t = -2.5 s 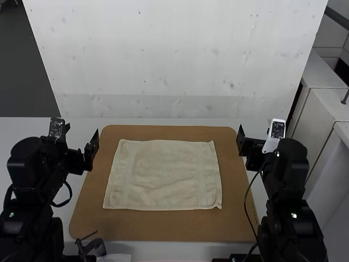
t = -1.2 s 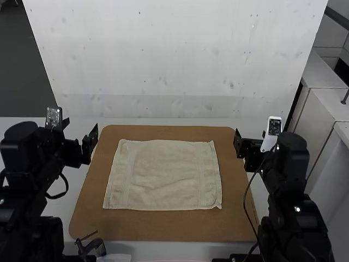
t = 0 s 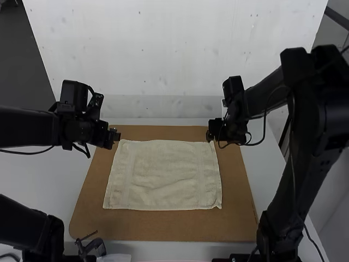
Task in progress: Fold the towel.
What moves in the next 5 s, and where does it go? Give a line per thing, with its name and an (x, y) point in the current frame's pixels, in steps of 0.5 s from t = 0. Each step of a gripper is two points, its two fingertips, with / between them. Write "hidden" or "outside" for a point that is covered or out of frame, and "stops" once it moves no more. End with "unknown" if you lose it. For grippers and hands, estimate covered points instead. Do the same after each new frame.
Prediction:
beige towel: (165, 175) (165, 175) (165, 175) (165, 175) (165, 175) (168, 162) (171, 149) (173, 140) (173, 141) (173, 148) (174, 155)
left gripper: (119, 136)/(102, 129) (119, 135)/(101, 128) (124, 144)/(110, 136) (124, 144)/(115, 139) (123, 142)/(121, 141) (126, 128)/(123, 127) (128, 113)/(125, 113) (129, 104)/(127, 103) (128, 112)/(125, 112) (125, 128)/(123, 127) (124, 144)/(121, 143)
right gripper: (208, 140)/(225, 136) (204, 146)/(219, 142) (206, 147)/(211, 146) (206, 147)/(209, 147) (206, 147)/(209, 147) (208, 135)/(211, 134) (210, 122)/(212, 121) (211, 113)/(214, 112) (214, 116)/(216, 115) (218, 128)/(221, 128) (222, 144)/(225, 142)

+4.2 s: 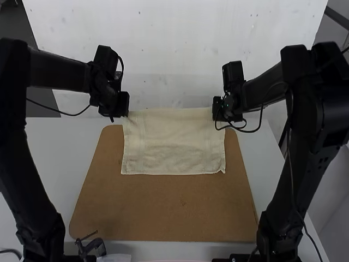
beige towel: (173, 142) (173, 151) (174, 156) (175, 159) (175, 158) (174, 157) (174, 162) (174, 162) (177, 162) (207, 158) (226, 155)
left gripper: (127, 116)/(124, 115) (124, 136)/(122, 135) (125, 145)/(123, 144) (129, 147)/(126, 146) (130, 142)/(127, 142) (130, 141)/(127, 140) (129, 135)/(108, 132) (125, 129)/(104, 124) (125, 133)/(104, 128) (125, 131)/(103, 127) (124, 134)/(103, 130)
right gripper: (214, 117)/(217, 117) (220, 136)/(223, 135) (222, 145)/(225, 144) (221, 147)/(224, 146) (221, 148)/(223, 147) (219, 149)/(222, 148) (216, 149)/(234, 148) (218, 159)/(232, 154) (223, 158)/(226, 157) (252, 151)/(256, 150) (268, 142)/(271, 141)

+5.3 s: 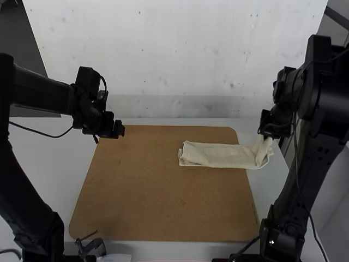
beige towel: (227, 155) (213, 154) (208, 154) (204, 154) (203, 153) stops
left gripper: (124, 135)/(102, 130) (122, 134)/(100, 129) (122, 133)/(100, 129) (121, 134)/(100, 129) (121, 137)/(99, 132) (120, 138)/(99, 133) (120, 140)/(99, 135) (120, 136)/(99, 131) (118, 122)/(96, 117) (116, 115)/(91, 110) (92, 99)/(60, 94)
right gripper: (264, 138)/(267, 138) (218, 142)/(221, 141) (199, 143)/(202, 141) (183, 141)/(189, 139) (182, 134)/(199, 130) (188, 146)/(200, 141) (179, 154)/(186, 151) (175, 147)/(186, 143) (184, 122)/(202, 119) (216, 112)/(237, 110) (235, 111)/(260, 110)

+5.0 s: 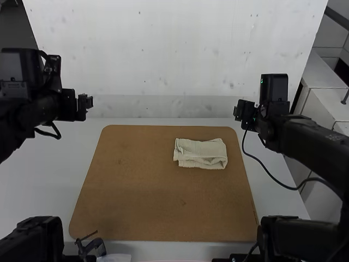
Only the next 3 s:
left gripper: (92, 99)/(60, 94) (75, 90)/(40, 88) (86, 111)/(53, 109) (95, 125)/(65, 120) (100, 136)/(73, 129) stops
right gripper: (235, 111)/(260, 110) (242, 100)/(271, 102) (245, 99)/(275, 104) (244, 110)/(273, 115) (240, 128)/(268, 131) stops

